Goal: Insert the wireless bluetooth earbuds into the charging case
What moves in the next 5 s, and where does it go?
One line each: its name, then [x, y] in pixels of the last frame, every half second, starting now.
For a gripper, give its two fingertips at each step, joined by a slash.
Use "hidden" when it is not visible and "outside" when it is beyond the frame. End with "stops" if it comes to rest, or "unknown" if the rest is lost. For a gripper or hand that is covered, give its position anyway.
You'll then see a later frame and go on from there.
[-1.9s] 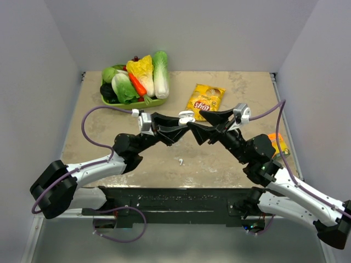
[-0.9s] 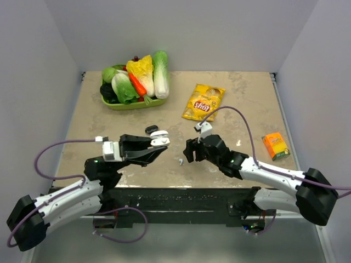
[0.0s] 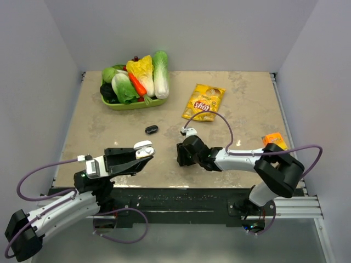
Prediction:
white charging case: [144, 150] [144, 150] [144, 150] [145, 150] [145, 149] [146, 148] [149, 145] [159, 139] [177, 129] [188, 124] [188, 123]
white earbud: hidden hidden hidden hidden hidden hidden hidden hidden [209, 121] [203, 120] [191, 120]
robot's left gripper: [151, 147]/[152, 154] [151, 147]/[153, 155] [151, 147]/[153, 155] [151, 147]/[153, 154] [150, 147]/[152, 154] [150, 147]/[152, 154] [150, 146]/[152, 153] [163, 135]/[166, 141] [182, 124]/[185, 130] [191, 125]/[193, 131] [192, 125]/[194, 131]
robot's right gripper: [177, 160]/[185, 157] [176, 160]/[182, 158] [173, 160]/[181, 158] [174, 160]/[183, 158] [176, 161]/[182, 159] [176, 162]/[179, 161] [182, 160]/[185, 160] [193, 134]/[196, 133] [210, 120]/[213, 118] [197, 118]/[200, 115] [185, 121]/[188, 118]

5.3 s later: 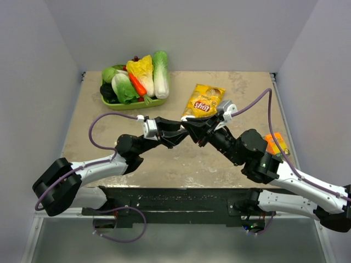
white charging case: [188, 122] [188, 121] [188, 120] [188, 119] [188, 117] [181, 123] [170, 131] [161, 136] [161, 140] stops
robot's left gripper: [191, 123]/[193, 129] [191, 121]/[193, 127] [191, 120]/[193, 126] [191, 120]/[193, 126] [191, 119]/[193, 125] [188, 118]/[191, 123] [173, 131]/[176, 136] [165, 137]/[167, 142] [164, 140]/[167, 145] stops
robot's right gripper: [182, 121]/[185, 118] [181, 118]/[184, 116] [180, 117]/[183, 115] [181, 116]/[184, 114] [181, 116]/[184, 114] [193, 111]/[196, 110] [192, 122]/[195, 121] [189, 139]/[192, 138] [190, 145]/[192, 144] [185, 145]/[193, 144] [184, 145]/[194, 143]

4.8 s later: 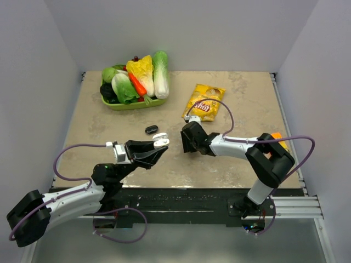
white charging case: [161, 140] [161, 141] [161, 142] [162, 142] [162, 142] [162, 142] [162, 142] [170, 131] [185, 126] [189, 122] [190, 117]
robot's left gripper: [164, 140]/[167, 146] [165, 141]/[168, 146] [165, 142]/[168, 148] [165, 142]/[168, 148] [165, 143]/[168, 148] [166, 143]/[168, 148] [166, 142]/[169, 148] [172, 130]/[176, 135] [188, 125]/[191, 130] [192, 122]/[194, 128] [193, 117]/[196, 123]
robot's right gripper: [185, 147]/[195, 144] [185, 148]/[194, 144] [186, 147]/[194, 144] [187, 147]/[192, 144] [187, 147]/[192, 145] [189, 146]/[192, 145] [188, 133]/[191, 132] [193, 112]/[196, 111] [187, 118]/[190, 116] [182, 121]/[184, 118] [183, 115]/[186, 113]

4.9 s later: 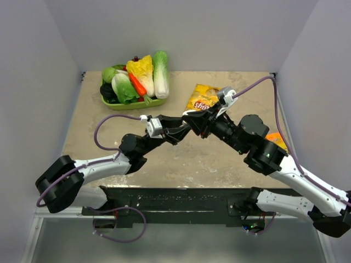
robot's right gripper: [183, 115]/[186, 113] [183, 114]/[186, 112] [184, 113]/[187, 111] [182, 114]/[185, 112] [179, 117]/[188, 111] [188, 111]/[204, 103] [182, 111]/[202, 103] [180, 112]/[201, 104] [182, 113]/[202, 106] [184, 115]/[204, 107] [186, 115]/[206, 107]

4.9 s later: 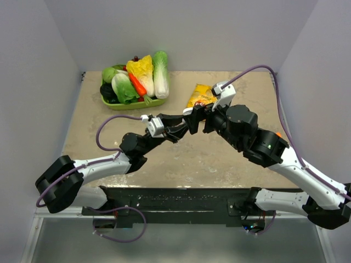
white charging case: [190, 115] [190, 115] [189, 114] [188, 113] [188, 114] [187, 114] [186, 117] [185, 127] [187, 137] [187, 136] [188, 133]
white earbud: hidden hidden [191, 115] [191, 115] hidden hidden [189, 118] [188, 129] [190, 139] hidden hidden
robot's left gripper: [191, 115]/[195, 120] [191, 115]/[195, 121] [191, 115]/[194, 121] [190, 114]/[193, 119] [190, 115]/[193, 120] [189, 115]/[192, 120] [188, 114]/[192, 120] [188, 131]/[190, 137] [189, 137]/[190, 143] [191, 136]/[192, 142] [190, 131]/[192, 137]
robot's right gripper: [186, 115]/[206, 107] [187, 116]/[207, 108] [188, 117]/[209, 109] [189, 117]/[210, 109] [181, 118]/[201, 109] [185, 118]/[205, 109] [189, 120]/[210, 110] [201, 105]/[205, 104] [189, 117]/[189, 117] [186, 123]/[186, 123] [192, 123]/[193, 122]

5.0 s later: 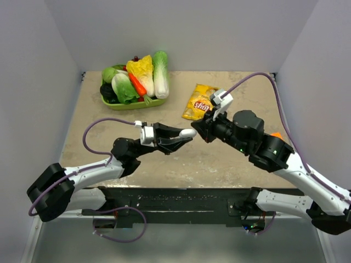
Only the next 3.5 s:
white charging case: [188, 133] [160, 108] [171, 125] [179, 135] [175, 136] stops
robot's left gripper: [190, 131]/[192, 137] [164, 104]/[167, 110] [170, 119]/[174, 123] [179, 135]/[182, 138] [175, 136]/[179, 138] [165, 137]/[179, 145] [164, 118]/[179, 127] unknown
robot's right gripper: [192, 123]/[193, 122] [200, 127]/[202, 127] [200, 135]/[204, 134] [201, 139]/[208, 137] [200, 140]/[210, 138] [200, 141]/[211, 138] [201, 143]/[212, 139] unknown

